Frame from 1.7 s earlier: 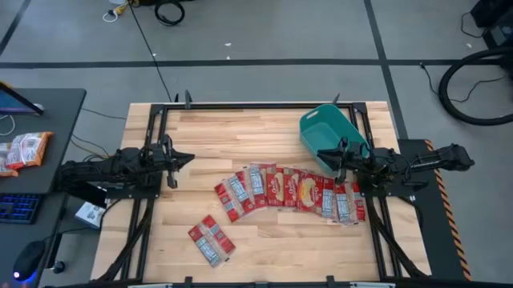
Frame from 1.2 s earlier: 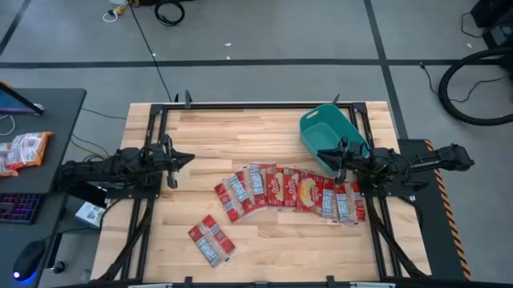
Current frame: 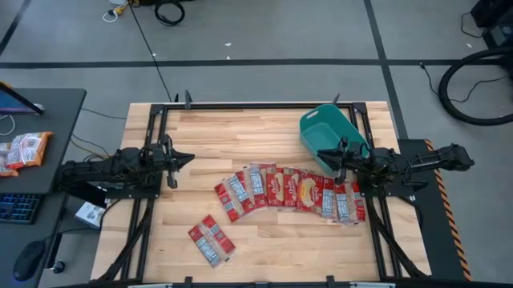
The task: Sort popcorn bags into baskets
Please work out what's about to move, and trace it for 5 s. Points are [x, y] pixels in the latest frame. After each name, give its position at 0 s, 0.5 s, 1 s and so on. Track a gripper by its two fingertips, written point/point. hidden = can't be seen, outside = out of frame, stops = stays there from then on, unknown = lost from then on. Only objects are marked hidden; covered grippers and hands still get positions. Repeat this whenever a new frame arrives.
robot's left gripper: [195, 155]/[195, 157] [193, 152]/[194, 154] [188, 147]/[188, 148] [213, 158]/[213, 159] [231, 174]/[231, 175] [224, 191]/[225, 198] [209, 213]/[210, 221] [217, 213]/[218, 220] [241, 205]/[243, 219] [245, 207]/[249, 221] [243, 205]/[248, 217]
robot's right gripper: [317, 154]/[317, 151] [318, 152]/[319, 149] [320, 150]/[320, 147] [316, 142]/[317, 139] [305, 150]/[306, 147] [295, 154]/[296, 151] [293, 160]/[294, 156] [293, 153]/[294, 149] stops

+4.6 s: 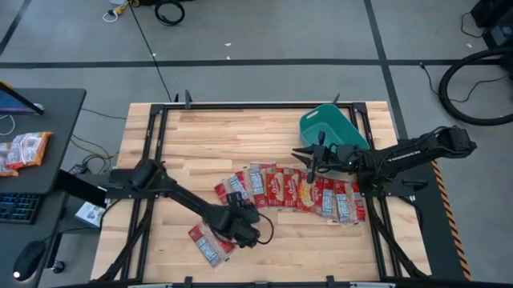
red popcorn bag: [235, 197] [235, 197] [234, 197] hidden [261, 167] [277, 161] [301, 146] [313, 141] [319, 144] [319, 143] [316, 137]
robot's left gripper: [246, 207]/[249, 220] [242, 205]/[247, 217] [240, 206]/[242, 214] [241, 211]/[241, 212] [248, 192]/[248, 193] [276, 162]/[276, 162] [297, 142]/[297, 142] [307, 137]/[307, 138] [317, 139]/[317, 140] [317, 140]/[317, 142] [310, 121]/[312, 129]
robot's right gripper: [291, 153]/[292, 150] [291, 154]/[292, 150] [290, 157]/[291, 153] [290, 167]/[290, 163] [291, 168]/[291, 164] [297, 160]/[299, 156] [312, 153]/[314, 149] stops

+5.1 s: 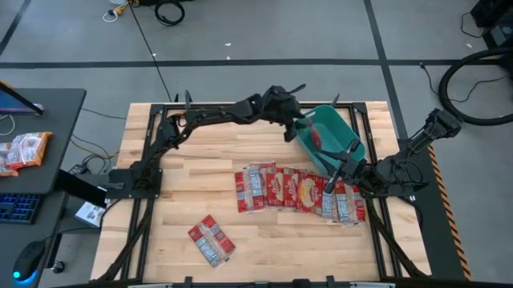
robot's left gripper: [305, 120]/[307, 128] [297, 137]/[295, 145] [287, 151]/[284, 160] [265, 164]/[264, 170] [254, 176]/[253, 182] [242, 186]/[241, 192] [245, 189]/[244, 196] [257, 199]/[256, 212] [261, 204]/[262, 218] [270, 197]/[267, 208] [275, 194]/[269, 204]
robot's right gripper: [315, 154]/[317, 150] [315, 154]/[317, 150] [317, 150]/[320, 146] [305, 150]/[306, 148] [310, 147]/[310, 146] [310, 151]/[310, 150] [310, 134]/[310, 133] [306, 138]/[306, 137] [303, 141]/[304, 141] stops

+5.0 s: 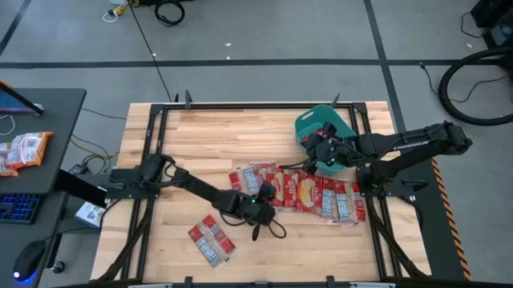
red popcorn bag: [273, 188] [273, 186] [271, 174] [292, 150] [315, 143] [321, 138] [320, 139] stops
robot's left gripper: [275, 194]/[269, 204] [276, 196]/[274, 198] [269, 181]/[269, 182] [289, 158]/[289, 159] [309, 152]/[308, 153] [319, 141]/[319, 143] [318, 142]/[319, 151] [314, 160]/[312, 170] [296, 174]/[293, 182] [289, 195]/[286, 200] [301, 200]/[293, 208]
robot's right gripper: [301, 144]/[301, 144] [299, 153]/[299, 153] [303, 164]/[303, 163] [307, 160]/[307, 159] [310, 156]/[310, 155] [310, 155]/[310, 154] [310, 155]/[310, 154] [310, 156]/[310, 156] [310, 156]/[310, 156] [313, 159]/[313, 159] [312, 160]/[312, 159]

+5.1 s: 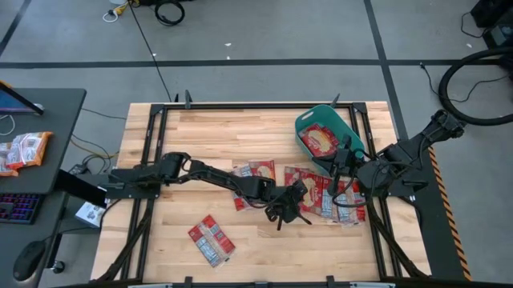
red popcorn bag: [309, 193] [307, 192] [305, 191] [304, 177] [306, 157] [314, 147] [320, 140] stops
robot's left gripper: [304, 199]/[295, 207] [306, 199]/[297, 205] [302, 199]/[301, 200] [291, 189]/[291, 190] [308, 158]/[308, 159] [320, 146]/[319, 148] [322, 156]/[320, 167] [294, 176]/[291, 185] [262, 185]/[261, 194] [239, 203]/[237, 213] [252, 204]/[252, 213]

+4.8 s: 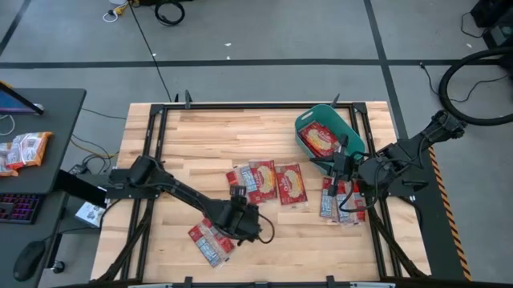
red popcorn bag: [244, 188] [244, 188] [244, 188] [244, 188] [244, 188] [261, 182] [269, 182] [275, 178] [282, 175] [305, 137] [314, 139]
robot's left gripper: [243, 203]/[243, 212] [255, 201]/[256, 214] [253, 195]/[253, 208] [245, 197]/[245, 199] [248, 192]/[248, 192] [261, 184]/[261, 184] [266, 182]/[266, 182] [274, 177]/[274, 177] [262, 171]/[263, 181] [257, 174]/[258, 182] [243, 174]/[245, 182]
robot's right gripper: [310, 160]/[310, 160] [310, 161]/[310, 160] [307, 161]/[307, 161] [307, 162]/[307, 162] [305, 170]/[305, 169] [288, 182]/[288, 173] [275, 191]/[273, 179] [274, 185]/[274, 184] [286, 172]/[285, 171] [308, 139]/[309, 138] [316, 140]/[317, 138]

